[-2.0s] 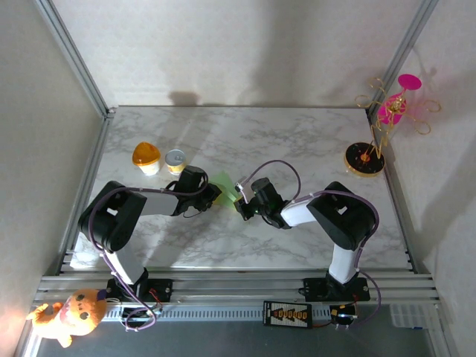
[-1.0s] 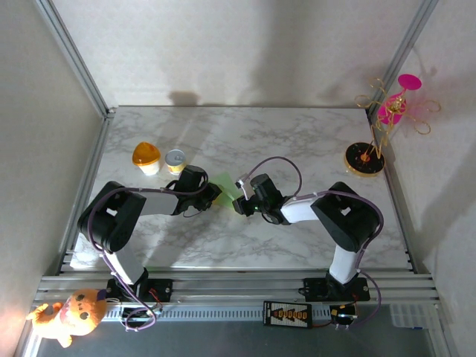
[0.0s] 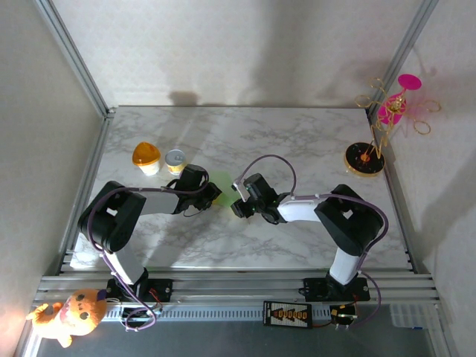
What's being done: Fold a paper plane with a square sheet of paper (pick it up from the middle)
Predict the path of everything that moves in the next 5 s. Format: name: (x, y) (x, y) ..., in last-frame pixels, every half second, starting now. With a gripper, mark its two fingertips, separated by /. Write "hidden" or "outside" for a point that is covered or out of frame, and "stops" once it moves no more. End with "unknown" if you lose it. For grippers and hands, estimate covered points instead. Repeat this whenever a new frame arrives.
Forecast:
robot's right gripper: (234, 206)/(242, 200) (236, 205)/(240, 202) (236, 205)/(238, 204) (233, 207)/(236, 205) (233, 207)/(235, 205) (233, 209)/(238, 206) (235, 208)/(238, 207) (235, 208)/(236, 207) (234, 205)/(242, 201) (236, 207)/(243, 201) (238, 209)/(242, 206)

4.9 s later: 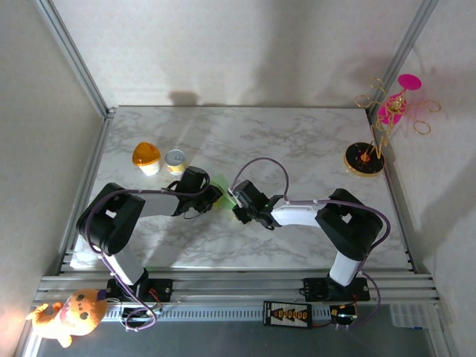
green folded paper: (222, 193) (222, 193) (222, 193) (222, 193) (221, 193) (220, 193) (221, 192) (231, 190) (237, 190) stops
robot's left gripper: (218, 200)/(221, 196) (218, 200)/(221, 196) (218, 200)/(221, 196) (218, 200)/(221, 196) (218, 200)/(221, 196) (213, 197)/(216, 194) (212, 200)/(215, 197) (225, 191)/(227, 188) (231, 195)/(233, 192) stops
robot's right gripper: (238, 210)/(242, 206) (238, 210)/(240, 209) (234, 207)/(239, 203) (234, 208)/(237, 205) (234, 207)/(236, 206) (232, 208)/(233, 207) (229, 207)/(230, 206) (252, 202)/(252, 201) (247, 206)/(247, 206) stops

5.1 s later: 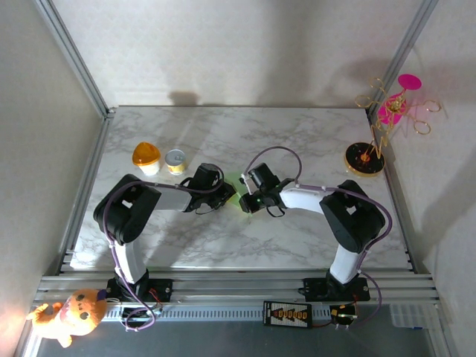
robot's left gripper: (233, 196)/(234, 194) (233, 196)/(234, 194) (232, 196)/(234, 194) (230, 195)/(232, 193) (236, 188)/(238, 187) (240, 189)/(240, 189) (242, 189)/(243, 189) (243, 187)/(244, 186) stops

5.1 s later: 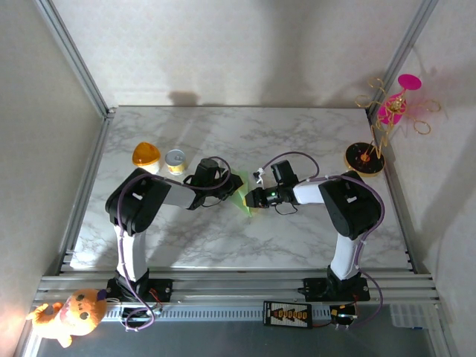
robot's right gripper: (245, 204)/(247, 204) (247, 204)/(247, 204) (247, 204)/(247, 204) (246, 204)/(248, 204) (247, 204)/(248, 204) (248, 204)/(248, 204) (248, 204)/(248, 204) (248, 204)/(248, 204) (247, 203)/(248, 204) (250, 203)/(252, 203) (253, 189)/(255, 190)

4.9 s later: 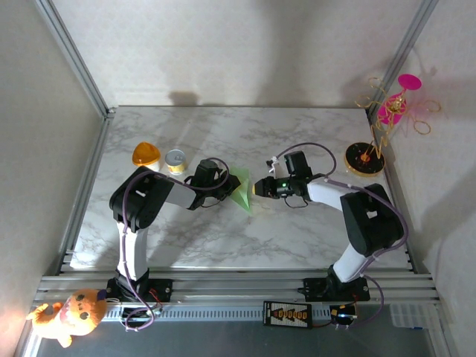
robot's right gripper: (253, 192)/(257, 192) (242, 196)/(243, 196) (243, 199)/(244, 200) (245, 201)/(246, 201) (244, 202)/(245, 202) (244, 204)/(245, 204) (246, 201)/(252, 201) (248, 205)/(250, 205) stops

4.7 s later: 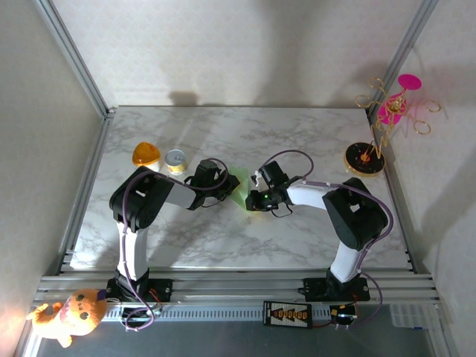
robot's right gripper: (247, 208)/(251, 208) (248, 208)/(250, 208) (248, 209)/(252, 209) (249, 208)/(252, 208) (249, 209)/(250, 209) (248, 211)/(250, 211) (248, 203)/(253, 204) (239, 198)/(241, 197) (242, 201)/(244, 201) stops

